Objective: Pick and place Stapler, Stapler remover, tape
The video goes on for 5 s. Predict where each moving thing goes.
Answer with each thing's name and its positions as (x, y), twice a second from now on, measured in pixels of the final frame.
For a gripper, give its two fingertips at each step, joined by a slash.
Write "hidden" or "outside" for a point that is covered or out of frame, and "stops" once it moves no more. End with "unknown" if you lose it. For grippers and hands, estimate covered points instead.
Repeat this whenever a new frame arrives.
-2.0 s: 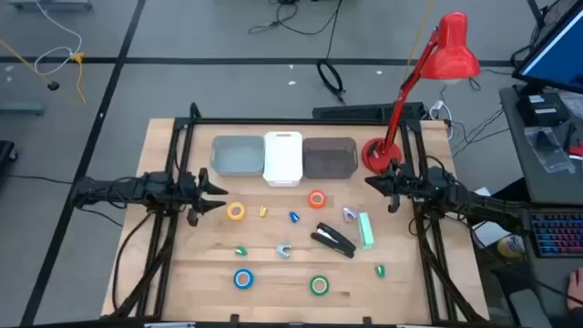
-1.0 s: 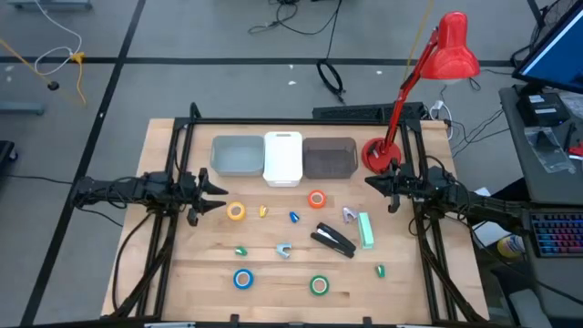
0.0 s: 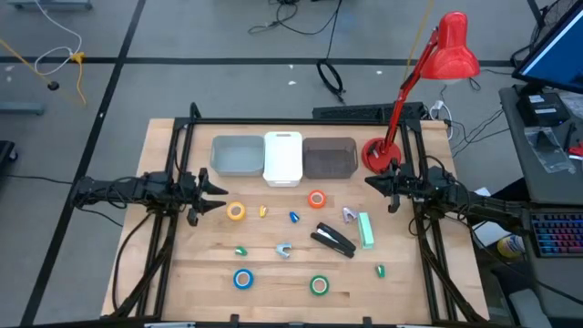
robot's right gripper: (365, 181)/(365, 181) (365, 181)/(365, 180) (370, 174)/(370, 174) (370, 187)/(370, 187) (381, 207)/(381, 207) (379, 209)/(389, 207) (370, 204)/(381, 203) (369, 220)/(382, 216) (363, 229)/(376, 226) (359, 234)/(372, 232) (365, 240)/(378, 239)

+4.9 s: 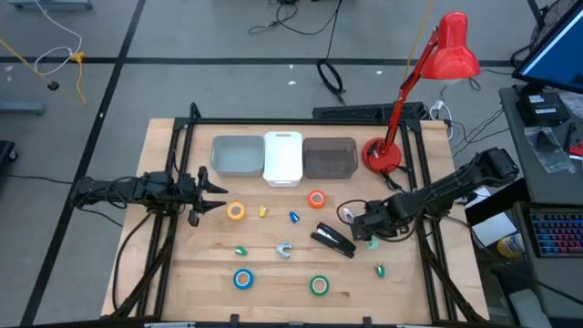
mint green stapler: (367, 231) (367, 231) (367, 231) (368, 230) (370, 229) (371, 228) (363, 222) (337, 199) (315, 179) (306, 170) (306, 169)
robot's left gripper: (228, 193)/(227, 204) (228, 193)/(227, 204) (228, 193)/(227, 203) (228, 193)/(227, 203) (227, 191)/(225, 201) (225, 188)/(222, 197) (220, 171)/(218, 179) (230, 173)/(228, 180) (251, 173)/(251, 182) (264, 172)/(265, 184) (282, 165)/(283, 178)
robot's right gripper: (365, 239)/(378, 237) (360, 243)/(372, 242) (361, 244)/(373, 242) (362, 244)/(374, 241) (366, 243)/(372, 241) (372, 240)/(377, 239) (362, 240)/(366, 238) (336, 214)/(339, 211) (310, 189)/(313, 184) (309, 173)/(312, 167) (309, 172)/(312, 166)

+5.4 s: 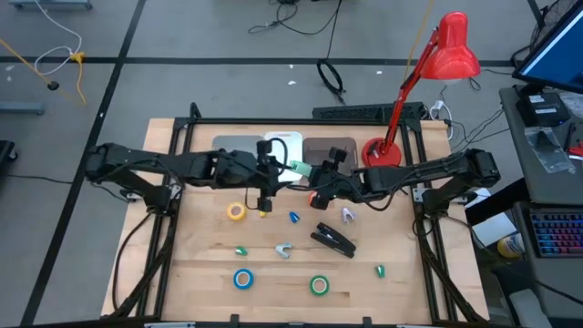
mint green stapler: (307, 170) (305, 171) (304, 171) (304, 170) (304, 171) (304, 172) (302, 175) (302, 177) (301, 178) (299, 177) (293, 172)
robot's left gripper: (292, 167)/(292, 180) (292, 161)/(293, 173) (293, 161)/(294, 174) (293, 156)/(295, 177) (293, 153)/(294, 173) (300, 155)/(301, 175) (302, 159)/(302, 178) (303, 166)/(302, 179) (303, 169)/(303, 180) (301, 169)/(301, 179) (293, 165)/(293, 174)

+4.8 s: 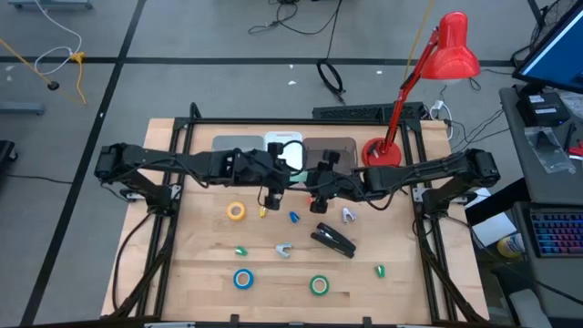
mint green stapler: (297, 177) (284, 165) (263, 150) (246, 141) (241, 141) (238, 142) (240, 145) stops
robot's left gripper: (298, 169)/(298, 178) (287, 162)/(287, 170) (268, 143)/(270, 151) (251, 129)/(254, 137) (242, 134)/(245, 141) (240, 137)/(243, 144) (242, 142)/(244, 148) (243, 139)/(245, 146) (249, 140)/(251, 146) (246, 138)/(248, 145) (245, 135)/(248, 143)
robot's right gripper: (304, 182)/(307, 172) (311, 181)/(315, 166) (324, 182)/(328, 167) (334, 185)/(337, 171) (332, 184)/(336, 171) (330, 184)/(335, 171) stops

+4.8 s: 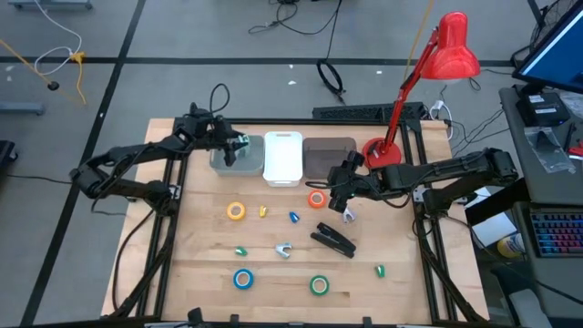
mint green stapler: (240, 146) (240, 147) (239, 149) (241, 159) (252, 156) stops
robot's left gripper: (245, 136)/(248, 144) (245, 137)/(247, 143) (240, 127)/(244, 136) (234, 122)/(239, 132) (226, 123)/(231, 132) (242, 145)/(248, 152) (246, 148)/(254, 152) (246, 146)/(253, 150) (246, 144)/(255, 149) (242, 143)/(257, 150) (244, 149)/(258, 155)

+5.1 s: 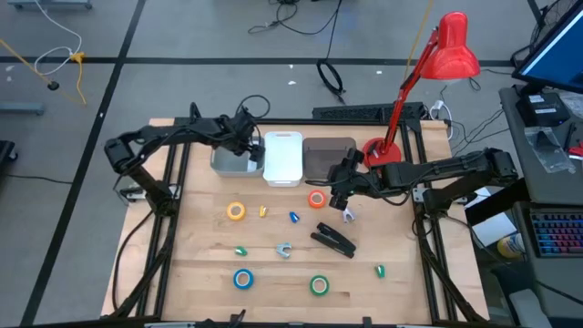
mint green stapler: (252, 156) (252, 156) (251, 154) (248, 151) (245, 150) (243, 153) (244, 156) (243, 158) stops
robot's left gripper: (245, 149)/(259, 155) (248, 150)/(262, 156) (248, 151)/(257, 155) (247, 147)/(254, 150) (247, 143)/(252, 147) (244, 146)/(248, 151) (247, 154)/(250, 160) (245, 154)/(249, 161) (243, 150)/(247, 158) (238, 145)/(243, 154) (236, 139)/(242, 148)

